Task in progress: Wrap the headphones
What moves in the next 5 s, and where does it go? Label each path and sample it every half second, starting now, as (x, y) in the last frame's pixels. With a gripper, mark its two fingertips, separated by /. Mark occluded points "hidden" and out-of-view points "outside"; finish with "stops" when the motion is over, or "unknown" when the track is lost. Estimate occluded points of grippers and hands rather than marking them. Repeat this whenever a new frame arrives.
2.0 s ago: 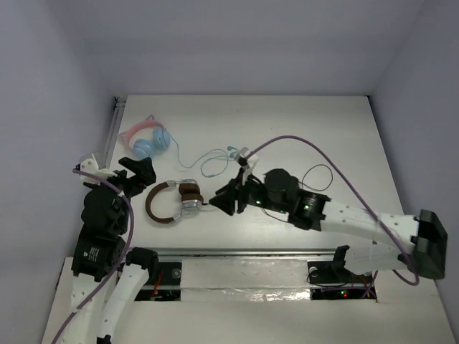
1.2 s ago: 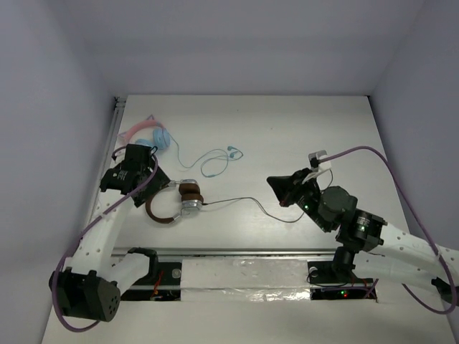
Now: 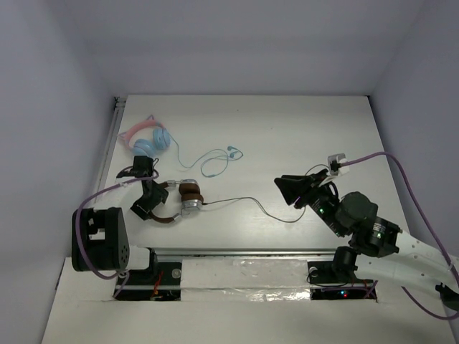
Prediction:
brown and silver wired headphones: (178, 201) (186, 191) (194, 153) (203, 140) (207, 125) (199, 93) (191, 73) (191, 82) (191, 85) (190, 77) (191, 94)
robot's left gripper: (150, 215)/(162, 203) (162, 206)/(162, 206) (158, 150)/(158, 150) (171, 131)/(171, 131) (178, 120)/(179, 120) (170, 94)/(170, 94) (157, 75)/(157, 75) (163, 88)/(164, 88) (164, 89)/(164, 89) (160, 74)/(161, 74) (169, 106)/(169, 106)
robot's right gripper: (277, 176)/(284, 174) (277, 174)/(278, 174) (242, 192)/(256, 183) (246, 190)/(265, 182) (246, 179)/(261, 174) (244, 177)/(257, 174) (243, 180)/(256, 177) (247, 187)/(255, 186) (245, 179)/(261, 176) (247, 187)/(250, 187) (250, 194)/(250, 194)

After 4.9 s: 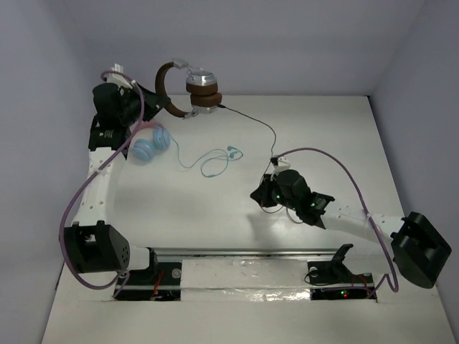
brown and silver wired headphones: (192, 90) (180, 125) (178, 124) (212, 139) (231, 166) (236, 173) (234, 175) (223, 180) (215, 175) (208, 130) (209, 103)
robot's left gripper: (168, 97)/(168, 97) (154, 137)/(154, 137) (142, 137)/(142, 137) (182, 137)/(182, 137) (204, 162)/(204, 162) (204, 162)/(204, 162) (204, 167)/(204, 167) (189, 168)/(189, 168) (182, 169)/(182, 169) (171, 118)/(171, 118) (171, 96)/(171, 96)
robot's right gripper: (252, 195)/(252, 195) (226, 208)/(226, 208) (242, 212)/(242, 212) (203, 203)/(203, 203) (216, 169)/(216, 169) (226, 142)/(226, 142) (215, 140)/(215, 140) (247, 129)/(246, 130) (263, 148)/(263, 148) (269, 155)/(269, 155) (268, 176)/(268, 176)

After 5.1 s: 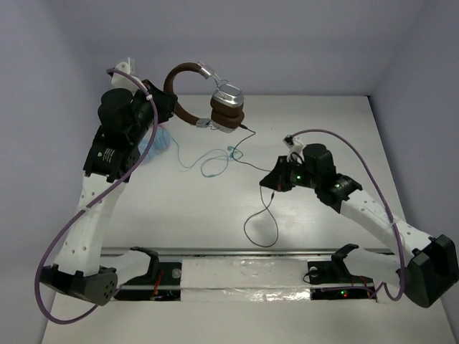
brown and silver wired headphones: (209, 100) (213, 124) (222, 129) (234, 135) (233, 148) (226, 162) (236, 172) (240, 178) (242, 194) (245, 181) (240, 130)
robot's left gripper: (174, 96)/(174, 96) (186, 132)/(187, 132) (197, 140)/(197, 140) (208, 145)/(208, 145) (207, 152)/(207, 151) (193, 163)/(193, 163) (206, 175)/(206, 175) (208, 178)/(208, 178) (213, 183)/(213, 183) (217, 171)/(218, 171) (209, 123)/(209, 123)
robot's right gripper: (261, 181)/(261, 181) (234, 180)/(234, 180) (208, 191)/(208, 191) (202, 170)/(202, 170) (211, 136)/(211, 136) (225, 111)/(225, 111) (224, 99)/(224, 99) (257, 104)/(257, 104) (270, 103)/(271, 107) (286, 107)/(287, 107) (287, 158)/(287, 158)

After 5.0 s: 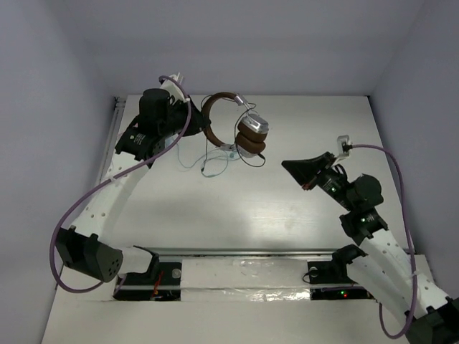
brown and silver wired headphones: (240, 127) (240, 122) (235, 120) (229, 119) (227, 122) (228, 124) (227, 106) (227, 103) (227, 118) (225, 106) (223, 138)
robot's left gripper: (209, 121)/(209, 121) (212, 121)/(212, 121) (212, 134)/(212, 134) (206, 137)/(206, 137) (203, 136)/(203, 136) (202, 137)/(202, 137) (207, 119)/(207, 119) (204, 116)/(204, 116) (206, 133)/(206, 133) (203, 118)/(203, 118) (196, 148)/(196, 148)
robot's right gripper: (283, 161)/(283, 161) (223, 193)/(235, 180) (211, 165)/(229, 154) (204, 161)/(216, 153) (196, 167)/(206, 161) (202, 162)/(211, 159) (213, 180)/(229, 172) (206, 176)/(224, 167) (197, 160)/(213, 152) (205, 169)/(205, 169) (214, 140)/(214, 140)

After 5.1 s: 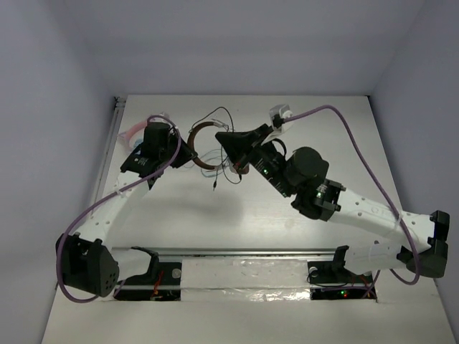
brown and silver wired headphones: (222, 147) (224, 155) (227, 158) (231, 176) (236, 173) (234, 144) (228, 116) (213, 100) (203, 108) (203, 124) (212, 149)
robot's left gripper: (196, 153)/(196, 153) (194, 159)/(194, 159) (198, 162)/(198, 162) (202, 175)/(202, 175) (208, 175)/(208, 175) (212, 144)/(212, 144) (212, 125)/(212, 125) (196, 112)/(196, 111) (172, 116)/(172, 116) (173, 130)/(173, 130) (179, 147)/(179, 147)
robot's right gripper: (218, 132)/(218, 132) (239, 105)/(239, 105) (256, 100)/(256, 100) (279, 70)/(279, 70) (279, 116)/(279, 116) (261, 157)/(261, 157) (257, 171)/(257, 171) (222, 200)/(222, 200) (210, 225)/(210, 225) (217, 209)/(217, 209) (244, 173)/(244, 173)

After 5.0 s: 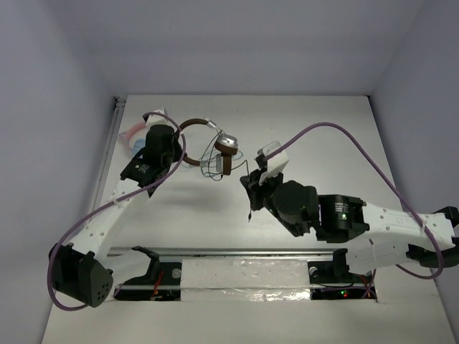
brown and silver wired headphones: (212, 147) (221, 171) (231, 180) (233, 174) (235, 166) (235, 153) (234, 140) (233, 138) (234, 138) (234, 136) (233, 133)
robot's left gripper: (179, 146)/(179, 146) (187, 162)/(188, 162) (200, 167)/(200, 167) (204, 160)/(204, 160) (209, 152)/(209, 152) (209, 138)/(209, 138) (206, 128)/(206, 128) (204, 124)/(204, 124) (206, 126)/(206, 126) (206, 124)/(206, 124) (207, 121)/(207, 121)
robot's right gripper: (242, 175)/(242, 175) (260, 134)/(260, 134) (261, 134)/(261, 134) (256, 156)/(256, 156) (245, 164)/(248, 164) (247, 171)/(250, 170) (250, 174)/(255, 172) (246, 182)/(254, 178) (240, 183)/(248, 180) (235, 174)/(243, 170) (236, 173)/(238, 171)

